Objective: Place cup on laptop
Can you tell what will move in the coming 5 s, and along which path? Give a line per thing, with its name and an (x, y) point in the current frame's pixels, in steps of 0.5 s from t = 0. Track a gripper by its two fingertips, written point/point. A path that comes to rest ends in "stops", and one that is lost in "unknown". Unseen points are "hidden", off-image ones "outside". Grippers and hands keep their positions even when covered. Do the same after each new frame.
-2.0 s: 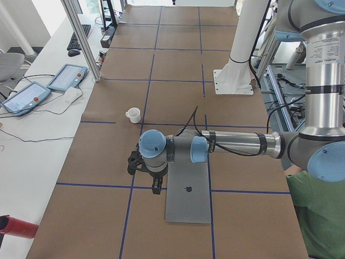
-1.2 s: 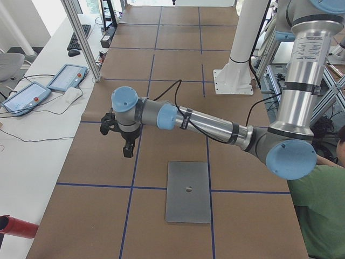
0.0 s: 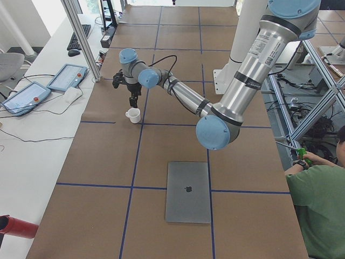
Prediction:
white cup: (134, 115) (134, 115) (134, 115) (134, 115) (134, 115) (129, 113) (126, 115) (137, 131) (160, 158) (182, 185) (185, 187)
robot's left gripper: (135, 109)/(139, 97) (124, 115)/(128, 104) (123, 119)/(127, 108) (127, 121)/(130, 111) (128, 118)/(129, 115) (122, 116)/(122, 114) (118, 119)/(119, 117) (134, 137)/(135, 135) (161, 165)/(161, 162) (169, 187)/(169, 184) (173, 192)/(173, 189)

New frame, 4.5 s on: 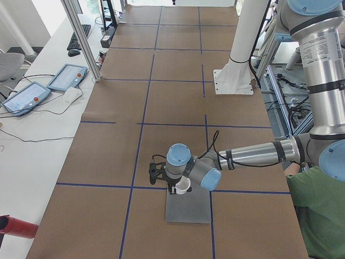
robot's left gripper: (169, 187)/(169, 184) (173, 192)/(173, 189) (177, 189)/(177, 186) (178, 189)/(178, 183) (175, 186)/(176, 169) (162, 181)/(165, 164) (147, 189)/(152, 170) (151, 192)/(155, 172) (156, 197)/(159, 177) (162, 198)/(164, 178) (160, 197)/(163, 177)

